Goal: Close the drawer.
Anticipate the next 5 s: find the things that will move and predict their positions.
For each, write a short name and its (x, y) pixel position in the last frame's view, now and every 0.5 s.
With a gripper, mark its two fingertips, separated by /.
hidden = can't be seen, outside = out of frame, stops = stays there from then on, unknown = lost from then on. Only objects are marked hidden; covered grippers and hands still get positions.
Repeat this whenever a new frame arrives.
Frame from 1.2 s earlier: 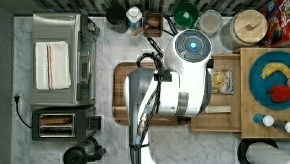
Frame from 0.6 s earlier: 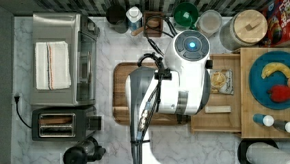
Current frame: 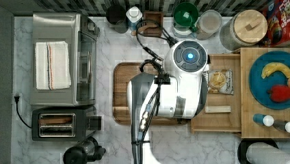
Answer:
wooden drawer with black handle: (216, 92) (216, 92) (216, 92) (216, 92) (216, 92) (216, 92) (217, 92) (221, 92) (224, 92) (239, 92) (256, 92)
bag of potato chips: (214, 82) (214, 82) (214, 82) (214, 82) (214, 82) (214, 82) (215, 82) (219, 82) (222, 82) (234, 82) hidden
pale rectangular bar: (218, 109) (218, 109) (218, 109) (218, 109) (218, 109) (218, 109) (219, 109) (223, 109) (227, 109) (238, 109) hidden
gripper: (177, 77)/(162, 67) (170, 82)/(153, 78) (158, 85)/(153, 84) (156, 86)/(152, 86) (157, 87)/(153, 87) (163, 90)/(160, 91) (172, 91)/(169, 91) (180, 91)/(176, 92) (186, 90)/(183, 90) (198, 86)/(194, 87) (217, 86)/(213, 87)

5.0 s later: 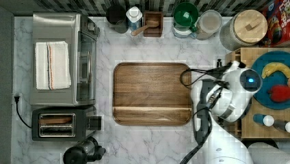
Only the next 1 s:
wooden drawer with black handle: (256, 92) (263, 92) (264, 92)
gripper: (217, 86)/(213, 87) (225, 86)/(221, 87) (225, 86)/(222, 87)

